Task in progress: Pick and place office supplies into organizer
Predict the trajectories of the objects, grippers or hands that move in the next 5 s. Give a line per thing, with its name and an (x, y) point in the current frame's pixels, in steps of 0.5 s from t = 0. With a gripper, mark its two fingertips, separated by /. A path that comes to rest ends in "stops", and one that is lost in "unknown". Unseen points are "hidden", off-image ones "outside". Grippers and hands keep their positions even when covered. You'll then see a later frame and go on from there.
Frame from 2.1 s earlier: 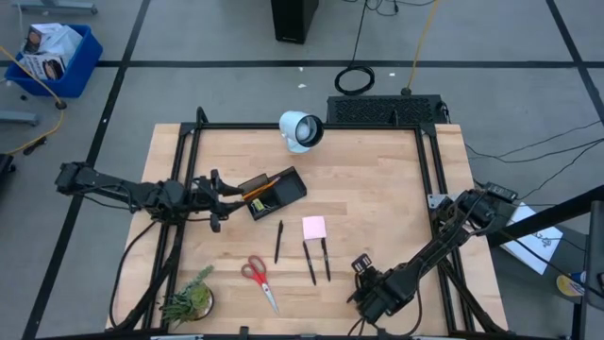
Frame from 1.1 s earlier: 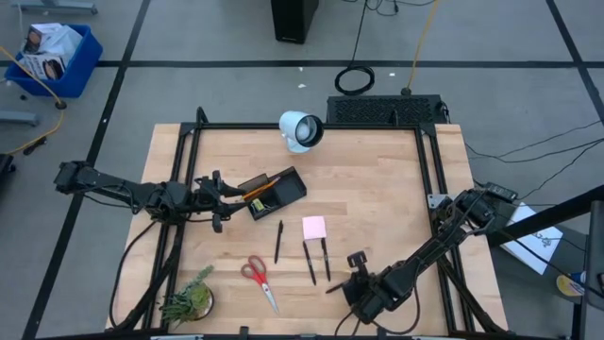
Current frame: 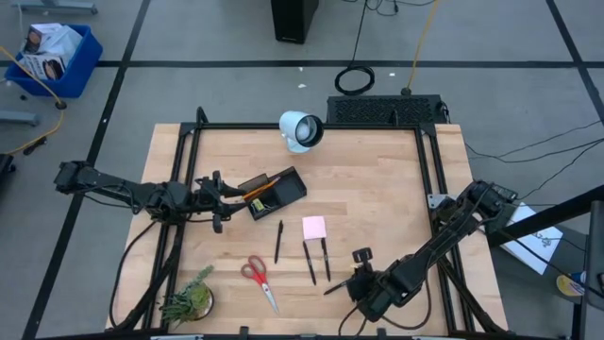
dark brown pen: (343, 283) (343, 283) (343, 285) (343, 284) (338, 284) (334, 283) (325, 280) (299, 266) (285, 254) (274, 244) (267, 243)
robot's left gripper: (247, 193)/(248, 204) (251, 196)/(252, 207) (252, 194)/(253, 205) (252, 193)/(252, 202) (252, 193)/(252, 202) (252, 194)/(252, 202) (256, 218)/(256, 219) (258, 233)/(258, 231) (258, 240)/(259, 238) stops
robot's right gripper: (354, 285)/(353, 279) (355, 285)/(353, 276) (354, 285)/(352, 278) (362, 277)/(360, 270) (360, 276)/(360, 274) (355, 276)/(354, 274) (337, 281)/(337, 278) (315, 265)/(315, 263) (299, 250)/(298, 248) (290, 240)/(289, 238) (280, 236)/(280, 233)

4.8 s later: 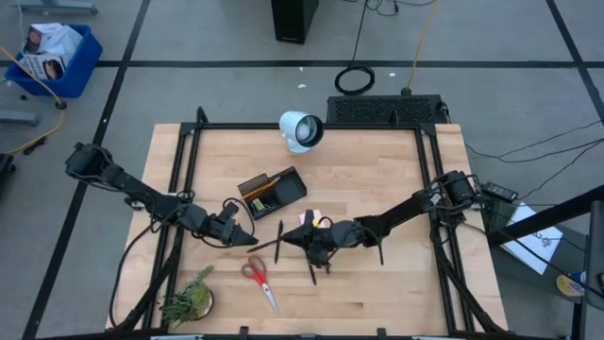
dark brown pen: (268, 244) (266, 242) (264, 240) (264, 239) (266, 239) (266, 236) (263, 231) (262, 228) (262, 226) (262, 226) (269, 224)
robot's left gripper: (257, 244)/(257, 242) (257, 244)/(257, 242) (256, 245)/(257, 244) (256, 245)/(256, 245) (256, 245)/(256, 245) (257, 242)/(256, 243) (254, 237)/(253, 238) (254, 233)/(254, 234) (254, 232)/(253, 234) (255, 231)/(254, 232) (257, 225)/(256, 228)
robot's right gripper: (284, 239)/(283, 237) (278, 232)/(278, 230) (278, 235)/(278, 233) (278, 235)/(277, 233) (279, 251)/(278, 245) (288, 269)/(289, 256) (292, 255)/(291, 242) (276, 227)/(275, 216) (275, 228)/(274, 216) (271, 222)/(271, 211) (271, 222)/(271, 219)

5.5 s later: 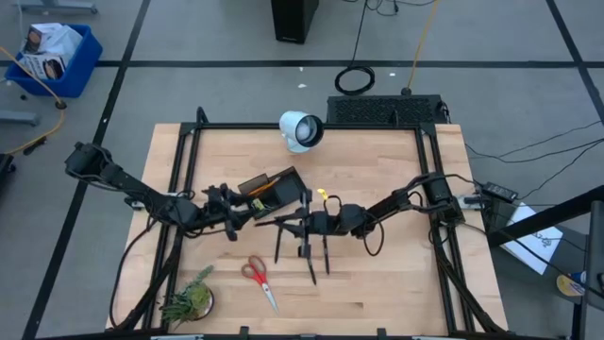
dark brown pen: (277, 221) (270, 203) (265, 189) (264, 185) stops
robot's left gripper: (256, 196)/(259, 208) (242, 186)/(244, 203) (235, 187)/(235, 205) (235, 187)/(235, 206) (237, 191)/(236, 209) (240, 205)/(236, 224) stops
robot's right gripper: (276, 222)/(276, 219) (271, 199)/(272, 197) (258, 173)/(259, 171) (258, 178)/(259, 174) (256, 195)/(258, 185) (266, 255)/(265, 245) (291, 263)/(293, 254) (316, 260)/(321, 253) (322, 266)/(326, 259) (303, 285)/(306, 279) (310, 272)/(314, 268)

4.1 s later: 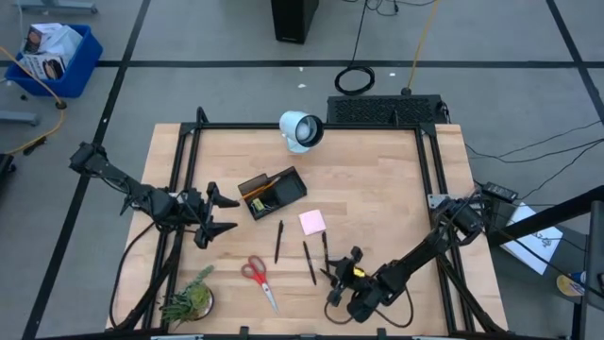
black pen: (326, 253) (326, 253) (326, 253) (326, 253) (326, 253) (325, 253) (320, 253) (320, 252) (326, 245) (308, 239) (280, 231)
robot's left gripper: (240, 205)/(236, 224) (241, 206)/(237, 225) (241, 202)/(238, 221) (241, 202)/(238, 221) (241, 203)/(238, 221) (241, 203)/(238, 221) (241, 203)/(238, 221) (241, 203)/(238, 221) (240, 201)/(237, 219) (240, 201)/(236, 217) (246, 200)/(243, 214)
robot's right gripper: (320, 269)/(324, 262) (305, 283)/(307, 277) (306, 276)/(310, 271) (295, 285)/(298, 279) (311, 269)/(312, 268) (323, 262)/(327, 259) (325, 260)/(331, 255) (336, 255)/(336, 254) (331, 249)/(332, 248) (317, 247)/(318, 245) (285, 235)/(285, 234)

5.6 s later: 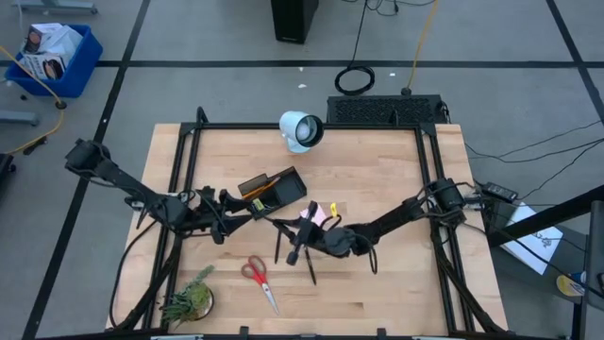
dark brown pen: (266, 184) (266, 184) (266, 184) (266, 184) (266, 184) (266, 184) (266, 183) (263, 179) (261, 178) stops
black pen: (267, 218) (263, 214) (263, 214) (263, 215) (260, 209) (252, 194) (247, 182) (253, 181) (254, 180) (259, 173) (260, 171)
orange pencil: (259, 189) (259, 189) (259, 189) (259, 189) (259, 189) (259, 189) (258, 188) (254, 184) (254, 182) (251, 177) (249, 175)
robot's left gripper: (253, 203)/(251, 216) (253, 203)/(251, 216) (252, 207)/(252, 212) (252, 208)/(252, 211) (249, 204)/(249, 206) (237, 184)/(238, 187) (237, 176)/(238, 178) (247, 181)/(249, 183) (252, 180)/(254, 182) (243, 167)/(245, 169) (242, 165)/(244, 167)
robot's right gripper: (275, 223)/(275, 221) (270, 217)/(271, 215) (270, 217)/(271, 215) (271, 220)/(272, 216) (279, 234)/(281, 229) (293, 254)/(295, 248) (292, 252)/(294, 246) (292, 252)/(294, 246) (296, 245)/(299, 239) (294, 250)/(296, 244) (294, 250)/(296, 245)

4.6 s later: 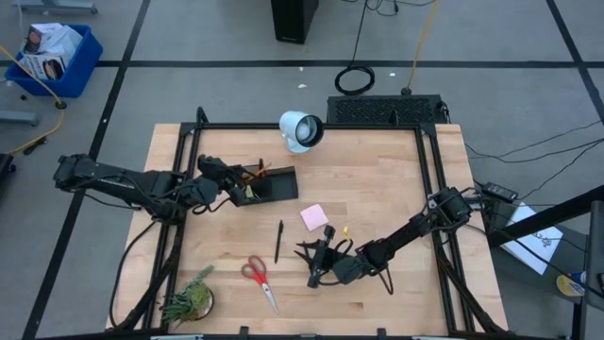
robot's left gripper: (243, 167)/(245, 169) (243, 165)/(245, 167) (246, 169)/(252, 175) (248, 172)/(256, 182) (249, 191)/(255, 202) (248, 191)/(254, 203) (248, 191)/(254, 203) (249, 193)/(255, 204) stops
robot's right gripper: (294, 250)/(296, 245) (294, 250)/(296, 245) (294, 250)/(296, 245) (294, 250)/(296, 245) (295, 259)/(297, 254) (310, 284)/(313, 278) (315, 282)/(317, 277) (304, 282)/(306, 276) (297, 286)/(300, 281) (312, 277)/(317, 270) (304, 272)/(315, 258)

